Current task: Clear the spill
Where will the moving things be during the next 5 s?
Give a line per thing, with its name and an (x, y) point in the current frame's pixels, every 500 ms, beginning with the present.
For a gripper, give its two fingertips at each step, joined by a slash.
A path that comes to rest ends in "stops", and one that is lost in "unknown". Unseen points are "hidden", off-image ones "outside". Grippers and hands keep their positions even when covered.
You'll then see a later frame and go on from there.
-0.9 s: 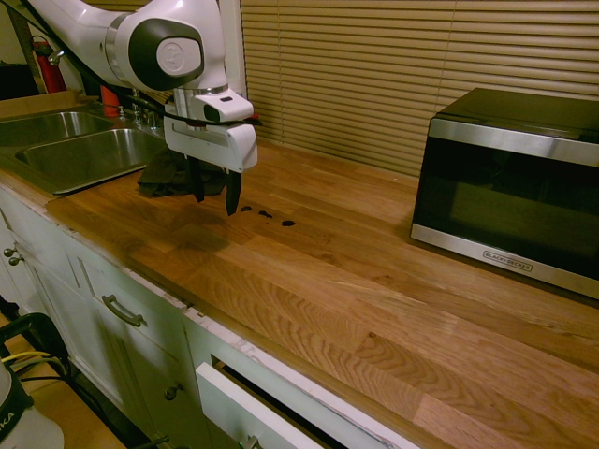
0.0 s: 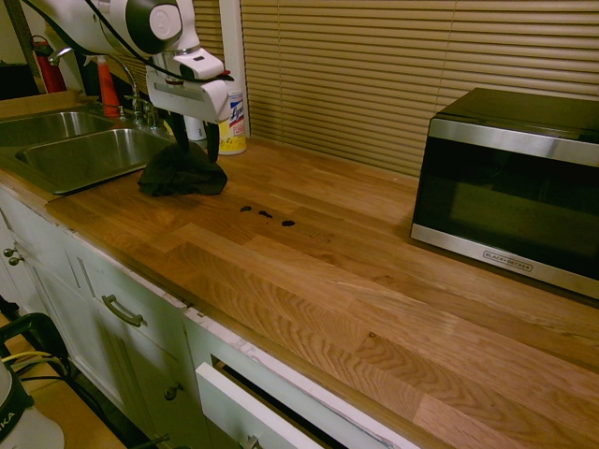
dark cloth: (183, 172) (183, 172) (183, 172) (183, 172) (183, 172) (185, 172) (191, 173) (201, 180) (222, 189) (248, 198) (276, 209)
black two-finger gripper: (185, 153)/(212, 163) (181, 153)/(204, 161) (176, 153)/(196, 160) (173, 153)/(188, 159) (178, 156)/(187, 160) (184, 159)/(190, 161) (197, 162)/(203, 164) (211, 171)/(216, 173) (235, 182)/(241, 184) (265, 195)/(271, 197) (296, 214)/(302, 215)

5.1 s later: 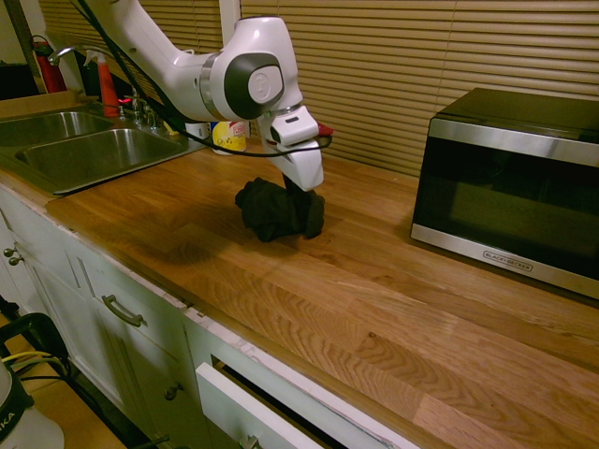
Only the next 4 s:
dark cloth: (280, 210) (288, 216) (272, 209) (241, 199) (214, 187) (188, 174) stops
black two-finger gripper: (300, 216)/(306, 218) (308, 224)/(313, 225) (274, 196)/(280, 198) (232, 181)/(238, 183) (207, 169)/(213, 171) (183, 158)/(189, 160) (179, 157)/(184, 159) (176, 156)/(183, 158) (167, 147)/(179, 151)

